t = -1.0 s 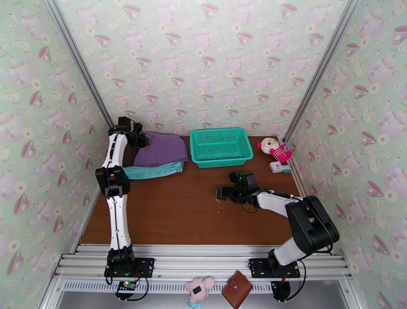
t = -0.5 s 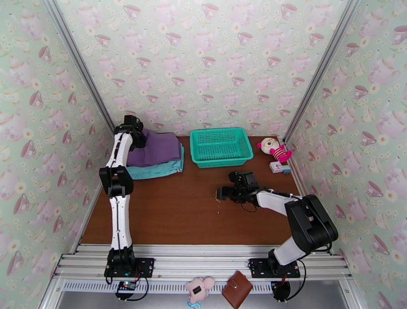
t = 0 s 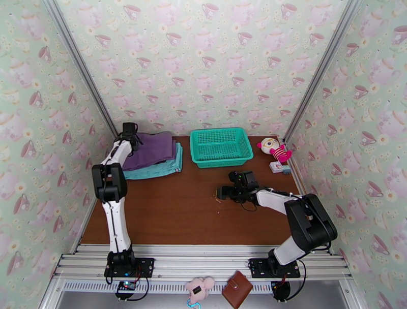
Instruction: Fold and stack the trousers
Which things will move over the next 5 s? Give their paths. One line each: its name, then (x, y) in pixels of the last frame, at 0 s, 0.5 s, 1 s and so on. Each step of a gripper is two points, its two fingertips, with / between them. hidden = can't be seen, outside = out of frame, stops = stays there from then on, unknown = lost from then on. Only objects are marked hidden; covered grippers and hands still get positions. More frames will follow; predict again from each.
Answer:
left gripper: (135, 136)/(137, 139) (132, 134)/(135, 138) (131, 139)/(135, 144) (127, 134)/(131, 140) (130, 137)/(132, 140) (133, 134)/(135, 136) (132, 132)/(140, 134) (148, 136)/(159, 138) (170, 151)/(176, 156) (156, 164)/(166, 167) (118, 191)/(143, 184)
right gripper: (217, 196)/(217, 190) (217, 196)/(217, 190) (216, 196)/(216, 190) (215, 195)/(215, 189) (215, 195)/(215, 189) (215, 194)/(215, 188) (215, 194)/(215, 188) (214, 195)/(214, 189) (213, 196)/(213, 190) (219, 196)/(224, 191) (245, 179)/(270, 180)

